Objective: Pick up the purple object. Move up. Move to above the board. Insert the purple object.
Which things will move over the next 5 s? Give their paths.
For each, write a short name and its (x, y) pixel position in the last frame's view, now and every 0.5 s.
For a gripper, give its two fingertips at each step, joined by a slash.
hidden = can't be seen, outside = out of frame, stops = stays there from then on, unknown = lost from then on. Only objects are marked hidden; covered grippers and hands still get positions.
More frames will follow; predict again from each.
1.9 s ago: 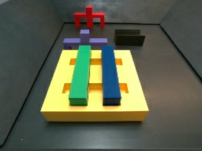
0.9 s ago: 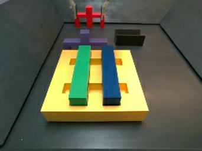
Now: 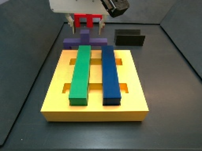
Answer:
purple three-legged block: (85, 41) (85, 42) (85, 42) (85, 42) (85, 40) (85, 39) (84, 26) (81, 4) (87, 0) (95, 0) (102, 14)
robot gripper: (74, 33)/(99, 34) (76, 35)/(96, 36) (77, 36)/(93, 37) (79, 37)/(90, 38) (79, 36)/(91, 36) (79, 34)/(91, 35) outside outside outside outside (92, 0)/(114, 0)

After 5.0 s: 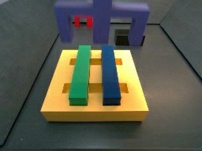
purple three-legged block: (102, 14) (100, 45) (95, 57) (93, 62) (92, 65) (93, 70) (95, 72) (97, 73) (97, 73) (97, 74) (97, 72)
robot gripper: (92, 0)/(114, 0) (90, 32)/(112, 33) (84, 46)/(106, 47) (83, 51)/(103, 52) (82, 56)/(103, 56) (83, 60)/(103, 61) (86, 62)/(106, 63) (88, 64)/(108, 65) (88, 64)/(107, 66) (88, 65)/(107, 66) (88, 63)/(108, 64)

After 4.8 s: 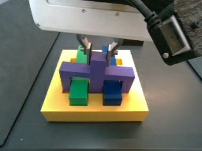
purple three-legged block: (97, 74) (97, 69) (94, 70) (95, 72) (96, 72) (97, 68) (96, 68) (94, 71) stops
robot gripper: (88, 65)/(108, 66) (88, 60)/(108, 62) (84, 62)/(104, 63) (85, 63)/(105, 64) (87, 62)/(106, 63) (87, 59)/(107, 59) (86, 59)/(106, 60) (84, 62)/(104, 63) (85, 63)/(104, 64) stops

